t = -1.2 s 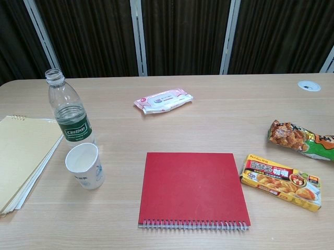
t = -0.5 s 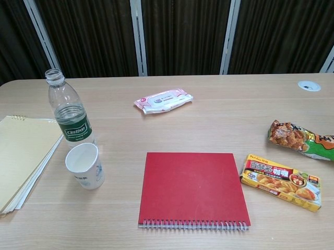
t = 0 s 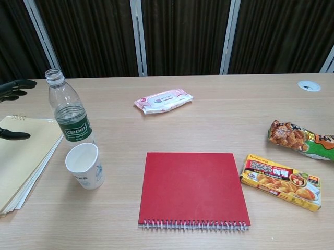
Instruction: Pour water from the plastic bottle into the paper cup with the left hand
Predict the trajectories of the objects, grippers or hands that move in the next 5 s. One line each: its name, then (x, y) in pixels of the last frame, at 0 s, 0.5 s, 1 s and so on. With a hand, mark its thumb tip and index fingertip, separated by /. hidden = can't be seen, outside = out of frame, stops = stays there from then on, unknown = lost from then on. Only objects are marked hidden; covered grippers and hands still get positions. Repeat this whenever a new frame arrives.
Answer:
clear plastic water bottle with green label: (71, 116) (71, 116) (71, 116) (74, 115) (77, 111) (68, 97) (34, 93) (22, 120) (34, 126) (37, 126) (37, 124)
left robot hand: (30, 136)/(37, 83) (60, 137)/(67, 91) (79, 134)/(86, 91) (88, 130)/(96, 95) (91, 125)/(101, 109) (81, 109)/(88, 104) (47, 109)/(55, 101) (34, 138)/(44, 123) (43, 144)/(58, 121) (43, 143)/(61, 120) (42, 141)/(62, 120)

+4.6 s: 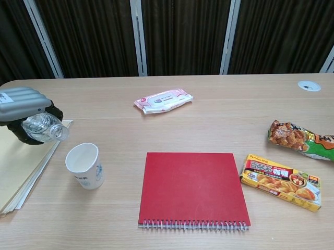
clear plastic water bottle with green label: (37, 126) (38, 124) (40, 122) (40, 118) (40, 117) (41, 113) (49, 94) (62, 76) (75, 94) (83, 102) (87, 108)
left robot hand: (43, 143)/(61, 120) (42, 141)/(62, 120) (42, 139)/(63, 118) (40, 134)/(63, 114) (42, 134)/(62, 113) (46, 131)/(63, 111) (63, 111)/(69, 101) (79, 84)/(83, 82) (89, 100)/(94, 98) (97, 109)/(103, 100) (99, 115)/(103, 92)

